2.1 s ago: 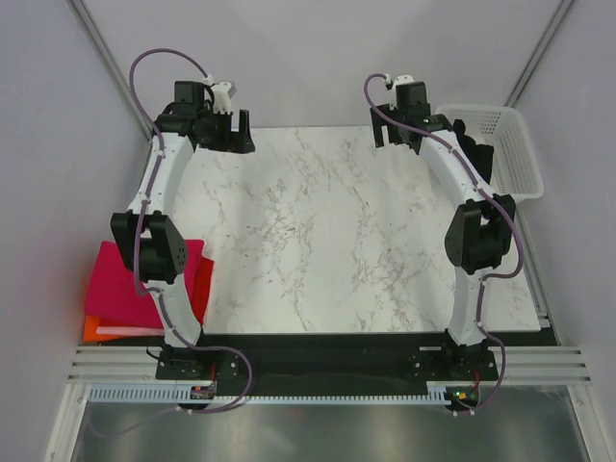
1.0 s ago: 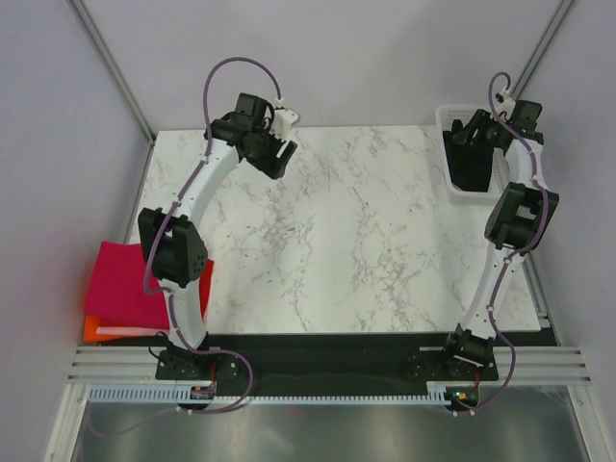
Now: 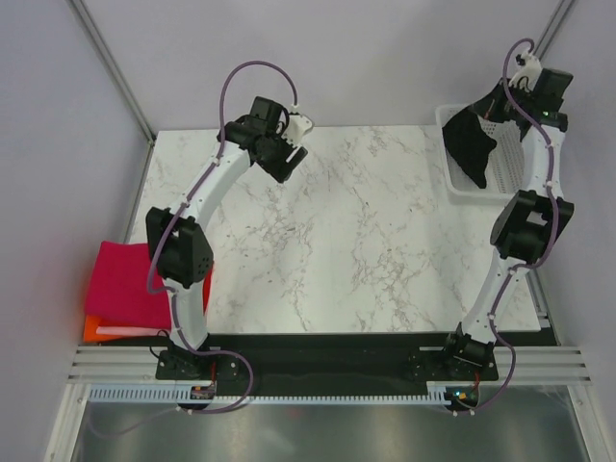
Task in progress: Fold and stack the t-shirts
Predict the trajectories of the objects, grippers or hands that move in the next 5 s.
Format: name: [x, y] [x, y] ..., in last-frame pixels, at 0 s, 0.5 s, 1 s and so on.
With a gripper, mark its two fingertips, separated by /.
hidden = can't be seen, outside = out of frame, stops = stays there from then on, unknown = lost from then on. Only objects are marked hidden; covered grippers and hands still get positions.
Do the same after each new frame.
black t-shirt: [469, 144] [406, 145] [329, 159] [318, 198] [318, 198] [318, 198] [318, 199] [315, 190] [305, 159] [309, 180] [314, 201]
robot's left gripper: [270, 161]/[287, 177] [243, 141]/[264, 152] [225, 140]/[247, 148] [220, 149]/[241, 157] [213, 166]/[233, 172] [212, 173]/[231, 179] [210, 173]/[230, 179] [211, 168]/[231, 173] [231, 159]/[249, 166] [232, 160]/[249, 167] [210, 149]/[231, 155]
robot's right gripper: [469, 108]/[469, 108] [429, 60]/[429, 60] [390, 82]/[410, 67] [320, 192]/[327, 175] [298, 231]/[301, 215] [282, 200]/[286, 186] [285, 190]/[285, 190] [286, 121]/[286, 121] [350, 59]/[350, 59] [326, 100]/[326, 100] [288, 172]/[295, 158]

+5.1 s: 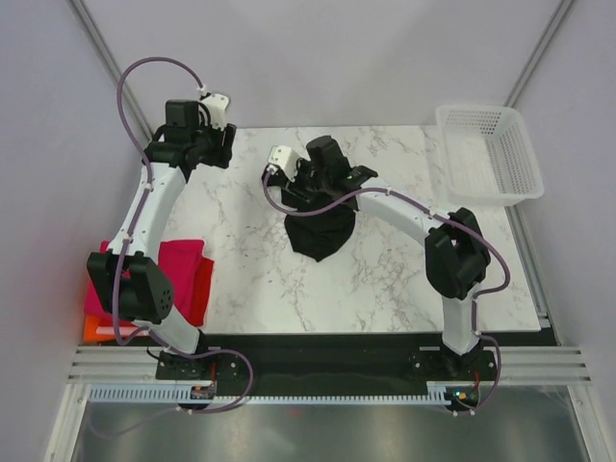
black t-shirt: [315, 207] [313, 206] [313, 206] [313, 206] [313, 205] [314, 199] [323, 204] [331, 204] [334, 203] [329, 188] [325, 182]
robot's left gripper: [210, 149]/[230, 155] [211, 157]/[231, 164] [211, 157]/[231, 163] [212, 157]/[232, 163] [212, 157]/[232, 164] [223, 148]/[242, 155] [281, 177]/[293, 188] [274, 173]/[285, 181] [280, 182]/[280, 182] [259, 139]/[259, 139] [230, 144]/[230, 144]
robot's right gripper: [290, 192]/[294, 181] [295, 243]/[297, 234] [296, 248]/[298, 238] [293, 253]/[294, 243] [298, 258]/[299, 254] [311, 210]/[311, 210] [371, 200]/[371, 200] [381, 200]/[381, 200] [384, 191]/[384, 191] [397, 141]/[397, 141] [414, 133]/[414, 133]

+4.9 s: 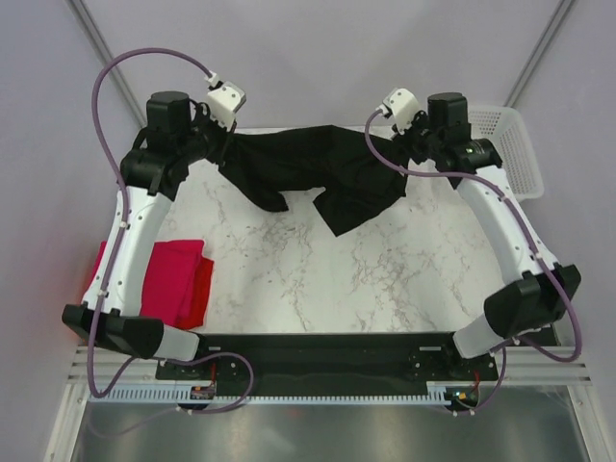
black t-shirt: [324, 173] [326, 204] [325, 217] stops
robot's left gripper: [232, 138]/[232, 138] [246, 141]/[246, 141] [246, 137]/[259, 145] [251, 176]/[263, 183] [258, 182]/[269, 189] [264, 181]/[274, 189] stops
robot's right gripper: [407, 142]/[407, 142] [400, 139]/[400, 139] [405, 157]/[415, 149] [389, 235]/[392, 233] [389, 238]/[392, 236] [393, 223]/[398, 221] [393, 226]/[397, 225] [395, 224]/[399, 222] [393, 232]/[397, 230] [384, 236]/[388, 234] [384, 228]/[386, 227]

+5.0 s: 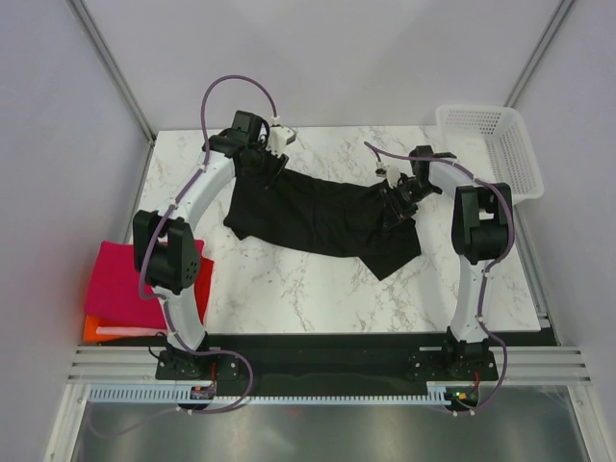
black t-shirt: [325, 217] [325, 216] [326, 214] [328, 204] [328, 205] [328, 205] [328, 206] [327, 198] [327, 163] [330, 137] [340, 207]
robot's left gripper: [267, 181]/[277, 188] [270, 179]/[280, 186] [250, 198]/[261, 206] [221, 184]/[233, 191] [234, 157]/[243, 163] [248, 163]/[255, 167] [252, 164]/[258, 167] [251, 146]/[251, 146] [197, 67]/[197, 67] [181, 102]/[181, 102] [122, 158]/[122, 158]
robot's right gripper: [384, 228]/[386, 227] [389, 209]/[389, 209] [391, 173]/[391, 173] [395, 132]/[395, 132] [396, 137]/[396, 137] [398, 138]/[398, 138] [399, 145]/[399, 145] [405, 139]/[405, 139] [435, 94]/[435, 94] [494, 55]/[494, 55] [593, 122]/[593, 122]

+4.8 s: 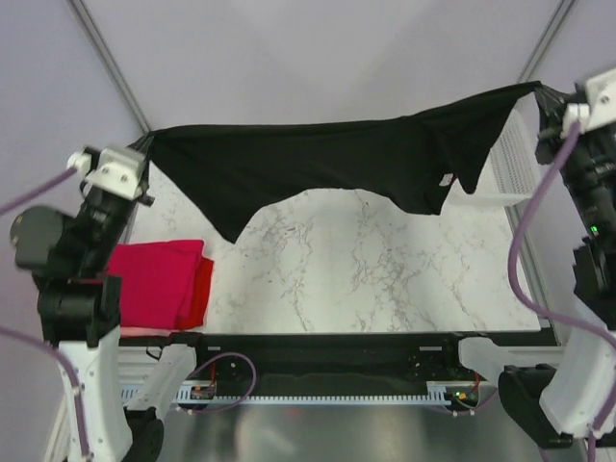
black t-shirt: [339, 158] [342, 263] [336, 279] [332, 247] [330, 226] [330, 224] [330, 229] [330, 231] [330, 233] [331, 237] [331, 241]
robot's left gripper: [151, 131]/[151, 131] [151, 156]/[151, 156] [225, 180]/[225, 180] [235, 177]/[235, 177] [240, 150]/[240, 150] [241, 159]/[241, 159] [238, 168]/[238, 168] [236, 170]/[236, 170] [236, 170]/[236, 170] [235, 180]/[235, 180] [226, 193]/[233, 201]
robot's right gripper: [542, 84]/[542, 84] [573, 110]/[573, 110] [446, 141]/[446, 141] [413, 139]/[413, 139] [408, 117]/[408, 117] [408, 135]/[408, 135] [413, 141]/[413, 141] [415, 156]/[415, 156] [420, 154]/[420, 154] [419, 181]/[419, 181] [411, 196]/[414, 194]

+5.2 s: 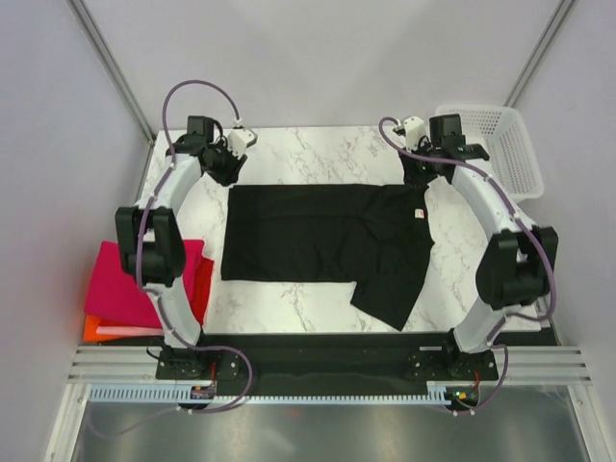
black t-shirt: [331, 241] [331, 241] [328, 231] [327, 228] stops
robot's left gripper: [231, 176]/[236, 181] [237, 195]/[242, 197] [237, 181]/[242, 184] [237, 155]/[243, 158] [250, 195]/[252, 196] [252, 205]/[254, 206] stops
robot's right gripper: [405, 181]/[408, 180] [407, 189]/[410, 188] [403, 180]/[405, 178] [404, 158]/[410, 154] [372, 212]/[375, 204] [370, 222]/[373, 214] [370, 225]/[373, 216] [371, 228]/[373, 219] [373, 214]/[373, 214] [377, 200]/[380, 195] [369, 201]/[371, 195]

